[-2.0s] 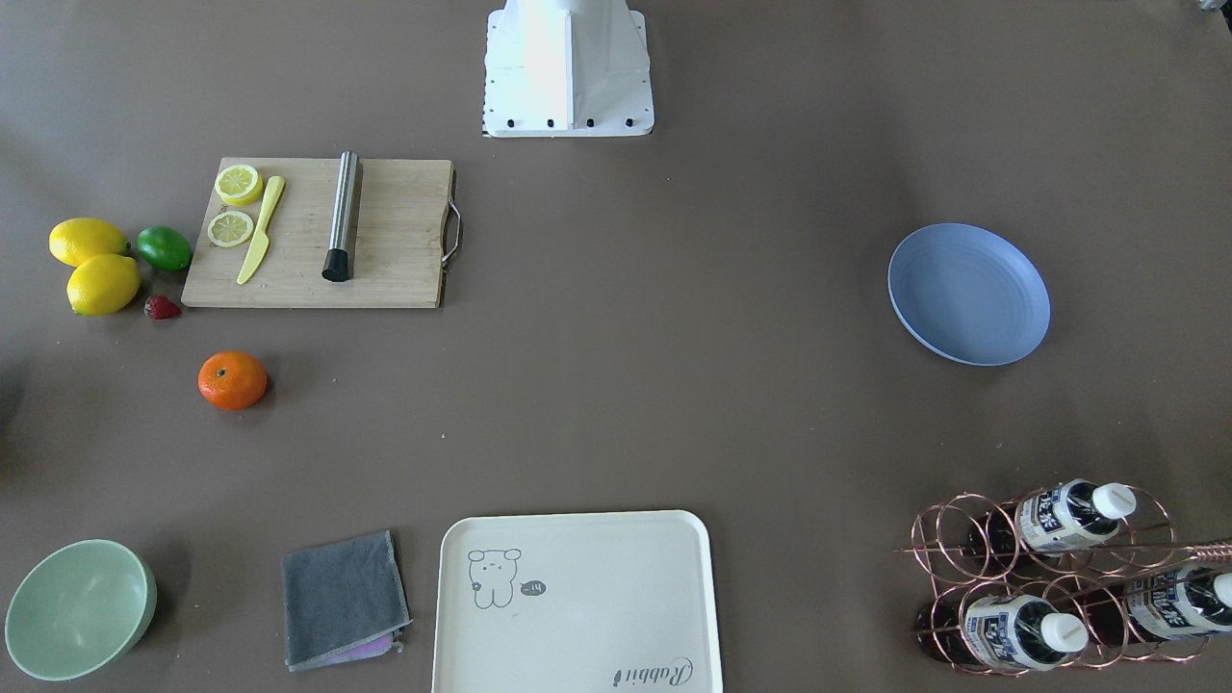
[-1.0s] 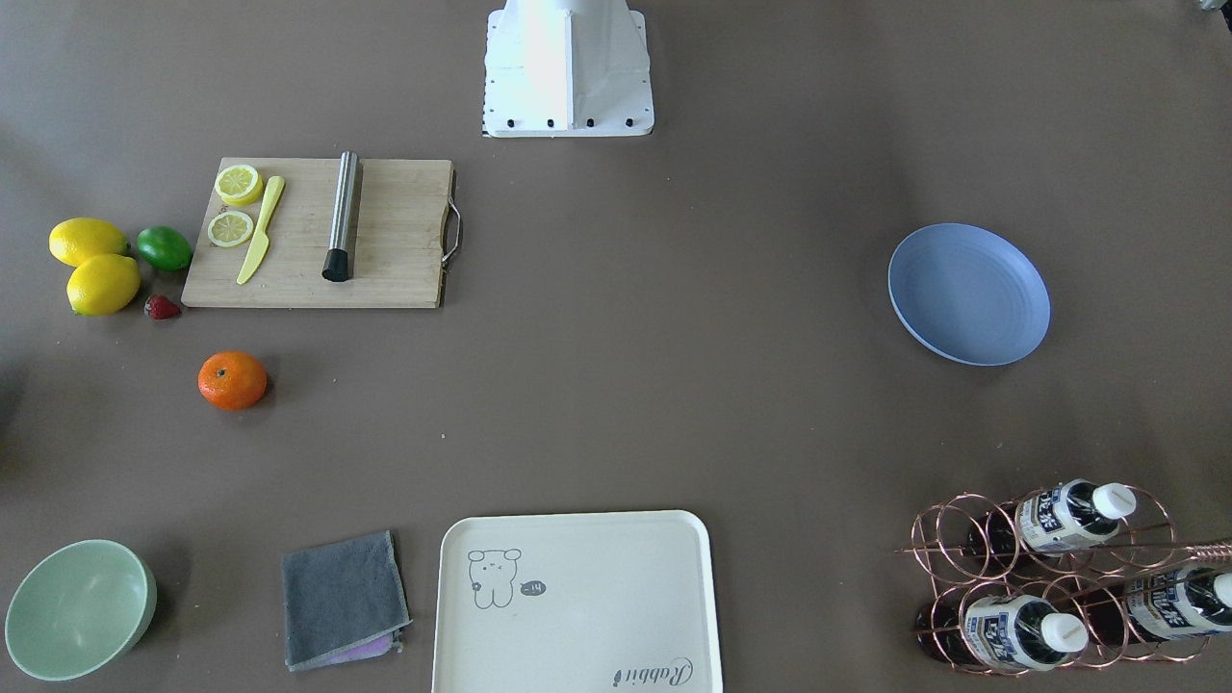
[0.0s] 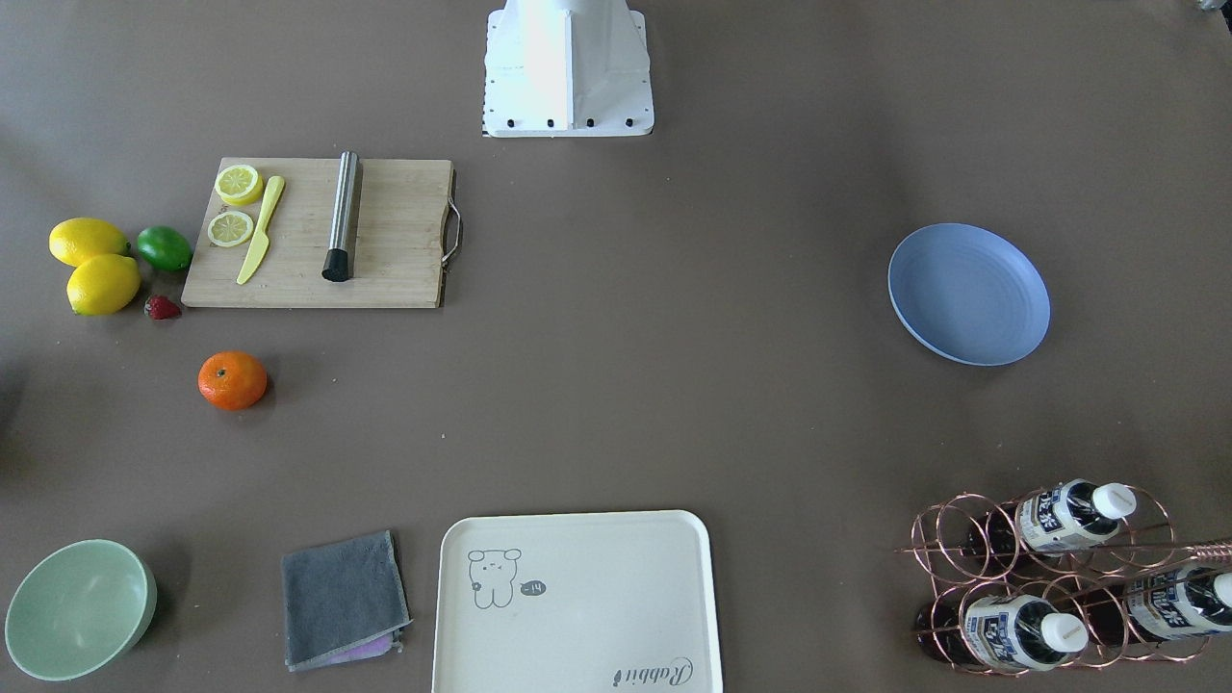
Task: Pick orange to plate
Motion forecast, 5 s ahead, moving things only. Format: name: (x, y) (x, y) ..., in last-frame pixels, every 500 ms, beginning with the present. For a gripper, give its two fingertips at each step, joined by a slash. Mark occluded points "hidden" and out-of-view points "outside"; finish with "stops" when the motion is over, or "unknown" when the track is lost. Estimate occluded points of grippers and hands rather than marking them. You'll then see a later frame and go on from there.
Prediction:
blue plate: (968, 295) (968, 295) (968, 295) (968, 295) (968, 295) (968, 295) (968, 295) (965, 294) (959, 293) (861, 341) (689, 349)
robot's left gripper: outside outside outside outside/(1178, 269) (1149, 303)/(1097, 286) (1106, 300)/(1059, 288) (1076, 306)/(1031, 294) (1043, 305)/(1019, 297) (1022, 304)/(1019, 303) (946, 339)/(944, 338) (742, 357)/(740, 356)

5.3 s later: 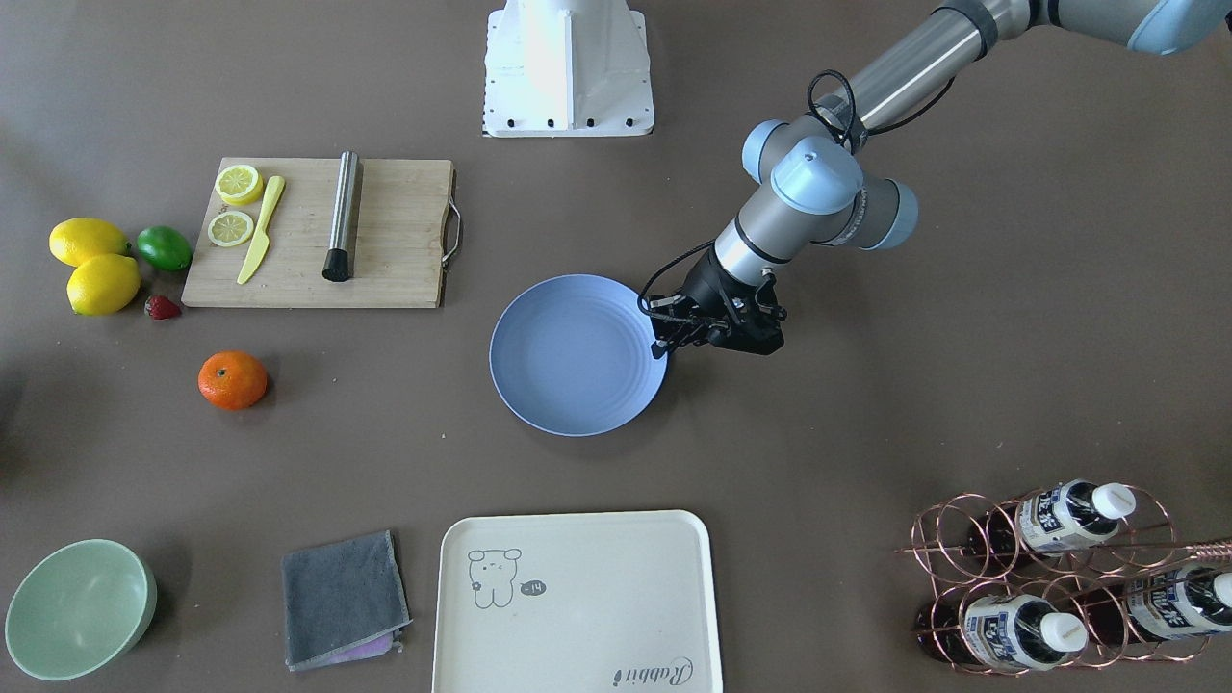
orange: (233, 381) (233, 381) (233, 381) (233, 381) (233, 381) (233, 381) (233, 381) (244, 378) (273, 370) (430, 360) (520, 350)
robot's left gripper: (670, 349)/(667, 348) (680, 352)/(656, 348) (867, 349)/(812, 335) (1117, 314)/(1059, 294) outside/(1208, 267) outside/(1220, 264) stops
robot's right gripper: outside outside outside (141, 357)/(56, 362) (247, 381)/(168, 384) (264, 391)/(188, 395) (269, 398)/(198, 402) (282, 390)/(219, 392) (304, 380)/(248, 382) (466, 368)/(410, 360) (569, 356)/(517, 343)

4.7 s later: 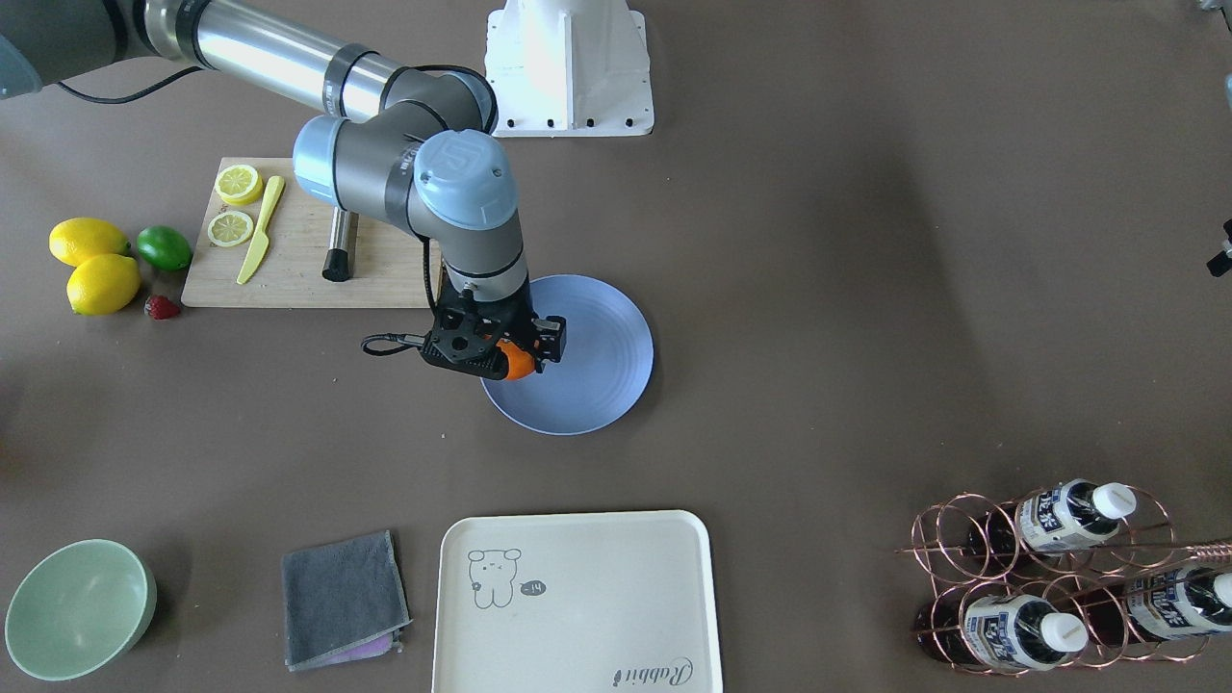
orange: (512, 354) (527, 346) (543, 337) (556, 329) stops
robot's left gripper: outside/(1219, 264) outside/(1219, 264) outside/(1218, 263) outside/(1217, 260) outside/(1218, 263) outside outside outside outside stops
robot's right gripper: (539, 365)/(485, 354) (580, 347)/(528, 335) (587, 341)/(534, 330) (584, 357)/(516, 347) (395, 397)/(315, 394) (101, 358)/(2, 367) outside outside outside outside outside

